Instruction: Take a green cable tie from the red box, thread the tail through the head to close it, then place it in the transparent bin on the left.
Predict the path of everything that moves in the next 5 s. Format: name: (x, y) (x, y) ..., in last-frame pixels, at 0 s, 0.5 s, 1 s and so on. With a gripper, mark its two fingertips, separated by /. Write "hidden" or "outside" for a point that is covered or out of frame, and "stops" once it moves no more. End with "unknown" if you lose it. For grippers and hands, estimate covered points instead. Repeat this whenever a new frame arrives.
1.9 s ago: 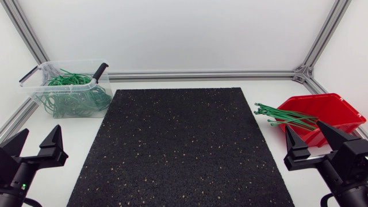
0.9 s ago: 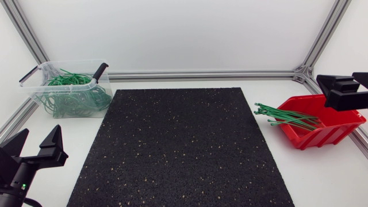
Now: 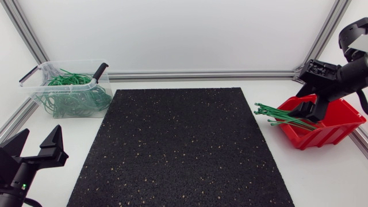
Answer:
green cable tie: (292, 121) (292, 121) (292, 124) (292, 125) (292, 125) (292, 125) hidden hidden hidden hidden (298, 99)
green cable tie: (295, 120) (295, 120) (294, 116) (292, 114) (292, 114) (292, 114) (292, 114) (297, 112) (304, 109) (312, 106) (320, 102)
right gripper: (289, 114)/(296, 97) (285, 128)/(287, 114) (282, 126)/(283, 122) (286, 121)/(287, 118) (287, 138)/(287, 120) (281, 147)/(279, 129) (275, 147)/(272, 133) (276, 142)/(275, 136) (278, 128)/(277, 126) (280, 109)/(280, 107) (282, 91)/(283, 89)

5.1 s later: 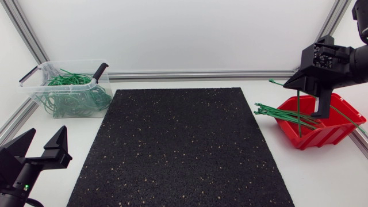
green cable tie: (298, 99) (299, 102) (296, 104) (287, 105) (278, 107) (277, 107) (277, 107) (277, 108) hidden (293, 109) (261, 121)
green cable tie: (321, 102) (324, 111) (318, 118) (300, 121) (283, 123) (279, 124) (280, 124) (278, 128) (274, 130) stops
left gripper: (35, 128)/(65, 126) (35, 128)/(65, 126) (35, 128)/(65, 126) (35, 128)/(66, 126) (36, 128)/(66, 126) (36, 128)/(66, 126) (36, 128)/(67, 126) (36, 128)/(67, 126) (37, 128)/(67, 126) (39, 128)/(69, 127) (52, 127)/(80, 126)
right gripper: (283, 87)/(283, 85) (288, 103)/(288, 102) (287, 117)/(287, 113) (280, 127)/(277, 116) (272, 137)/(268, 119) (264, 142)/(259, 123) (257, 143)/(254, 127) (263, 126)/(263, 123) (272, 108)/(272, 106) (265, 94)/(265, 92) (240, 97)/(240, 95)

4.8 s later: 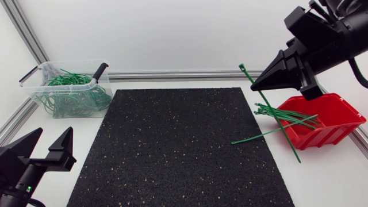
green cable tie: (272, 113) (244, 133) (232, 136) (219, 140) (208, 143) (205, 143) (205, 142) (203, 140) (197, 136) (188, 132) (178, 127)
left gripper: (41, 128)/(71, 127) (67, 125)/(93, 125) (107, 114)/(122, 113) (146, 103)/(151, 102) (181, 93)/(177, 90) (193, 88)/(189, 86) (194, 87)/(191, 85) (189, 85)/(188, 84) (183, 83)/(182, 81) (177, 80)/(176, 79) (171, 77)/(170, 76)
right gripper: (251, 89)/(251, 87) (224, 109)/(224, 106) (213, 109)/(212, 106) (202, 109)/(201, 106) (192, 109)/(191, 106) (189, 108)/(189, 106) (189, 106)/(189, 103) (190, 106)/(188, 103) (191, 106)/(188, 102) (194, 108)/(191, 100) (198, 113)/(197, 96)

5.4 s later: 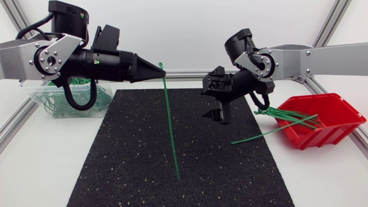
green cable tie: (170, 122) (165, 125) (160, 127) (156, 129) (158, 133) (160, 136) (163, 136) (168, 139) (173, 151) (180, 159) (186, 170)
left gripper: (166, 74)/(165, 73) (160, 75)/(160, 74) (155, 77)/(154, 75) (151, 79)/(150, 78) (152, 85)/(151, 84) (153, 91)/(152, 90) (155, 96)/(154, 95) (162, 104)/(161, 102) (172, 109)/(171, 107) (183, 112)/(182, 110) (189, 124)/(188, 121)
right gripper: (202, 116)/(201, 94) (186, 122)/(188, 112) (170, 128)/(175, 131) (157, 136)/(164, 148) (157, 149)/(161, 157) (157, 163)/(159, 167) (158, 159)/(159, 161) (162, 159)/(162, 161) (165, 179)/(166, 181) (171, 166)/(173, 172) (169, 145)/(172, 152)

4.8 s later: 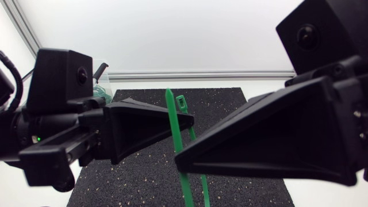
green cable tie: (190, 172) (178, 166) (174, 154) (174, 152) (176, 156) (178, 157) (179, 158) (180, 162) (180, 166) (180, 162) (177, 156)
left gripper: (194, 121)/(193, 118) (183, 128)/(182, 125) (169, 118)/(168, 114) (169, 115)/(168, 112) (174, 117)/(173, 114) (175, 118)/(174, 115) (175, 119)/(174, 116) (176, 127)/(174, 124) (177, 136)/(174, 132) (177, 137)/(174, 133) (172, 135)/(170, 132)
right gripper: (176, 158)/(179, 166) (159, 127)/(161, 131) (163, 129)/(165, 133) (162, 130)/(164, 134) (159, 132)/(161, 136) (163, 132)/(165, 137) (164, 132)/(167, 137) (164, 132)/(166, 137) (163, 133)/(165, 138) (165, 127)/(168, 135) (162, 115)/(172, 134)

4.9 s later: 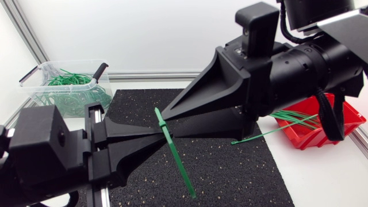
green cable tie: (177, 156) (175, 155) (177, 159) (179, 164) (181, 167) (119, 77) (60, 29) (71, 62) (78, 82) stops
left gripper: (173, 135)/(170, 132) (171, 136)/(168, 133) (173, 142)/(171, 139) (175, 148)/(173, 145) (177, 152)/(175, 149) (112, 69)/(110, 67) (45, 21)/(43, 19) (52, 45)/(38, 43) (54, 69)/(40, 67) (48, 91)/(51, 90) (42, 114)/(63, 113)
right gripper: (163, 117)/(173, 136) (161, 108)/(171, 125) (163, 114)/(170, 126) (165, 120)/(169, 127) (167, 124)/(169, 127) (185, 103)/(182, 107) (193, 109)/(190, 114) (232, 105)/(232, 106) (259, 105)/(266, 104) (271, 113)/(286, 111) (282, 121)/(307, 119)

